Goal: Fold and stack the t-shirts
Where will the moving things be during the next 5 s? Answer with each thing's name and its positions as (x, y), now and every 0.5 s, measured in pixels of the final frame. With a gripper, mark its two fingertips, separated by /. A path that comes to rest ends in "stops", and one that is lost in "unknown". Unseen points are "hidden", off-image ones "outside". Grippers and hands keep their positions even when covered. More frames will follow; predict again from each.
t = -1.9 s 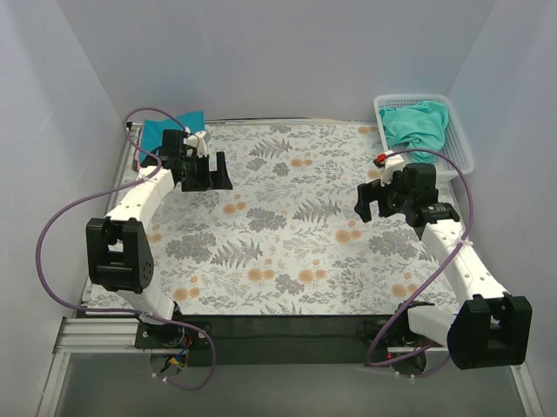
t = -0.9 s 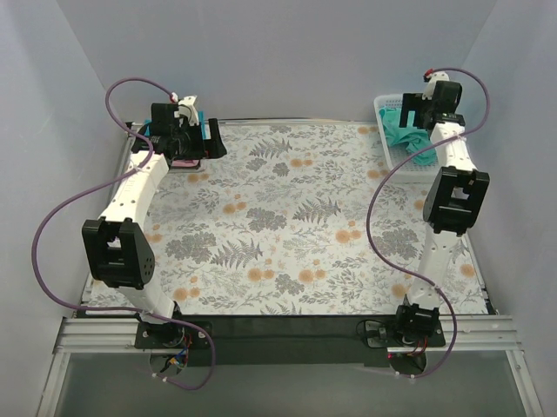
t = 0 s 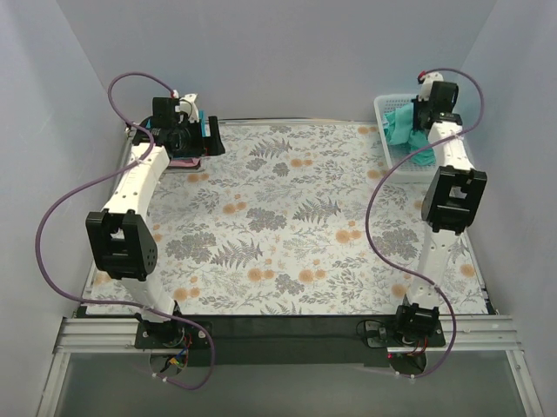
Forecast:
mint green t-shirt: (413, 129) (375, 156) (338, 183) (313, 200) (306, 201) (300, 202) (296, 202) (292, 201) (290, 200) (289, 199) (300, 188)
robot's left gripper: (196, 152)/(224, 150) (194, 140)/(218, 136) (199, 156)/(220, 154) (234, 188)/(248, 195) (258, 230)/(272, 234) (231, 216)/(232, 217) (206, 210)/(208, 211) (201, 203)/(202, 204) (200, 196)/(202, 197) (200, 192)/(202, 192) (191, 182)/(193, 183)
robot's right gripper: (418, 120)/(420, 120) (386, 68)/(388, 66) (301, 173)/(302, 172) (312, 177)/(327, 163) (343, 211)/(355, 194) (343, 216)/(352, 202) (341, 200)/(354, 183) (345, 203)/(357, 187) (356, 193)/(371, 178) (364, 201)/(365, 200) (391, 148)/(393, 146)

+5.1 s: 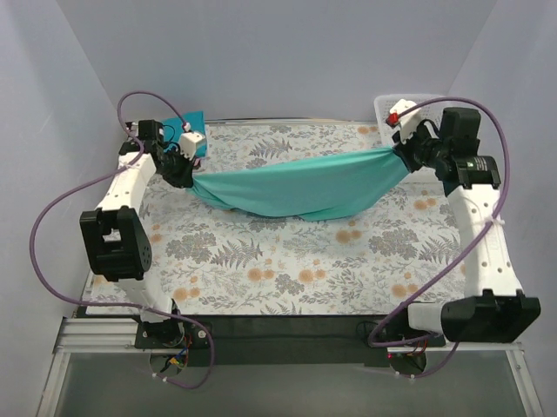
mint green t-shirt: (303, 185) (306, 203) (292, 208) (292, 208) (290, 208) (285, 206) (280, 204) (285, 198) (287, 195) (290, 193) (293, 192)
robot's left gripper: (191, 184)/(192, 185) (187, 181)/(188, 183) (192, 192)/(194, 193) (192, 195)/(194, 196) (194, 212)/(195, 212) (193, 209)/(197, 210) (190, 201)/(198, 203) (188, 207)/(198, 208) (194, 205)/(203, 207) (203, 202)/(204, 202) (183, 168)/(185, 169)
robot's right gripper: (395, 150)/(396, 149) (399, 144)/(401, 142) (347, 169)/(365, 149) (332, 258)/(333, 243) (328, 274)/(331, 262) (336, 262)/(336, 260) (343, 207)/(344, 206) (348, 136)/(349, 134) (341, 134)/(342, 133) (353, 129)/(355, 128) (392, 139)/(393, 138)

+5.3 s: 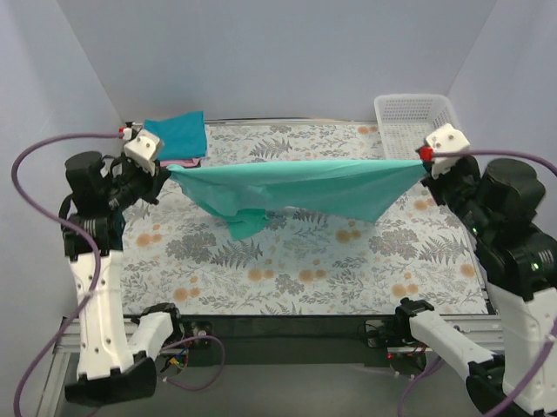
mint green t-shirt: (294, 191) (284, 231) (275, 260) (275, 249) (283, 241) (283, 241) (282, 236) (282, 232) (284, 228) (286, 224) (286, 215)
robot's left gripper: (168, 170)/(171, 171) (152, 182)/(155, 184) (189, 201)/(191, 202) (193, 202)/(198, 202) (214, 210)/(222, 219) (234, 226)/(240, 237) (230, 219)/(231, 221) (224, 156)/(226, 158) (223, 143)/(227, 145) (222, 150)/(231, 155) (215, 222)/(223, 225)
robot's right gripper: (429, 161)/(431, 160) (460, 164)/(463, 162) (375, 194)/(377, 192) (357, 176)/(357, 175) (356, 164)/(357, 163) (356, 167)/(357, 166) (357, 168)/(358, 167) (360, 162)/(361, 161) (361, 159)/(362, 157) (353, 156)/(364, 143) (358, 231)/(363, 225)

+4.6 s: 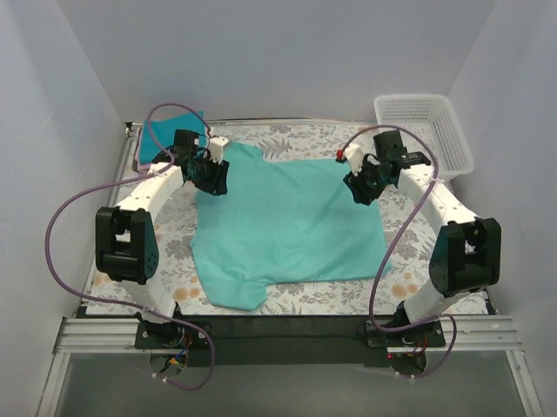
mint green t-shirt: (286, 223) (286, 213) (286, 188) stops
robot's left gripper: (218, 188)/(227, 192) (219, 209)/(226, 211) (220, 193)/(230, 198) (220, 254)/(226, 267) (228, 252)/(232, 262) (232, 233)/(233, 235) (218, 209)/(226, 216) (224, 236)/(230, 245) (233, 245)/(234, 246) (220, 239)/(228, 246) (224, 251)/(225, 253)
robot's right gripper: (356, 200)/(362, 191) (357, 223)/(361, 218) (355, 201)/(362, 193) (374, 248)/(380, 238) (378, 240)/(380, 236) (379, 234)/(380, 232) (374, 223)/(375, 221) stops

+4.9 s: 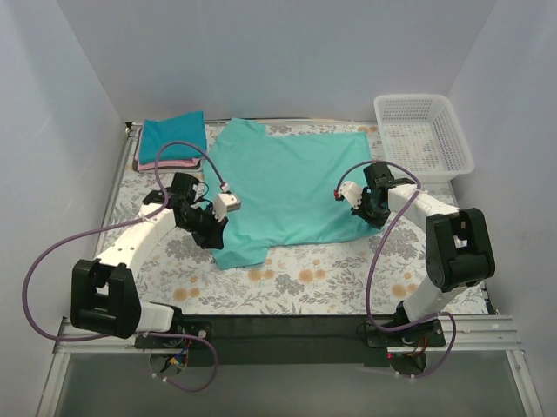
mint green t-shirt: (287, 190) (287, 190) (286, 194) (284, 196) (284, 201) (284, 205) (284, 213) (285, 215) (286, 222) stops
robot's left gripper: (223, 246)/(224, 248) (226, 262)/(227, 264) (213, 293)/(214, 294) (217, 227)/(221, 230) (211, 245)/(214, 246) (209, 227)/(215, 230) (206, 235)/(213, 236) (207, 210)/(217, 212) (215, 205)/(224, 207) (215, 207)/(224, 209) (218, 148)/(231, 151)
robot's right gripper: (374, 225)/(374, 224) (374, 227)/(374, 226) (374, 227)/(375, 226) (378, 239)/(379, 238) (382, 247)/(382, 246) (367, 241)/(370, 233) (364, 254)/(367, 248) (360, 228)/(366, 218) (360, 241)/(364, 234) (362, 241)/(368, 231) (358, 162)/(365, 155)

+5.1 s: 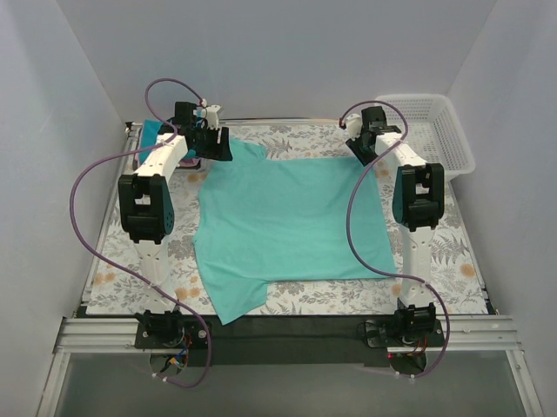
mint green t-shirt: (286, 223) (286, 223) (286, 223) (286, 223) (286, 223) (286, 222) (286, 223) (286, 230) (286, 234) stops
robot's left gripper: (219, 156)/(232, 159) (218, 154)/(232, 157) (217, 162)/(229, 164) (214, 156)/(226, 159) (221, 156)/(224, 157) (223, 154)/(224, 154) (221, 149)/(223, 149) (213, 163)/(215, 164) (215, 188)/(217, 189) (216, 196)/(217, 197) (213, 178)/(222, 182)
robot's right gripper: (364, 163)/(371, 157) (363, 161)/(369, 157) (365, 160)/(366, 159) (365, 161)/(366, 160) (365, 161)/(366, 160) (366, 150)/(368, 150) (370, 158)/(372, 158) (375, 167)/(376, 166) (375, 186)/(376, 186) (376, 190)/(377, 189) (370, 183)/(378, 175)

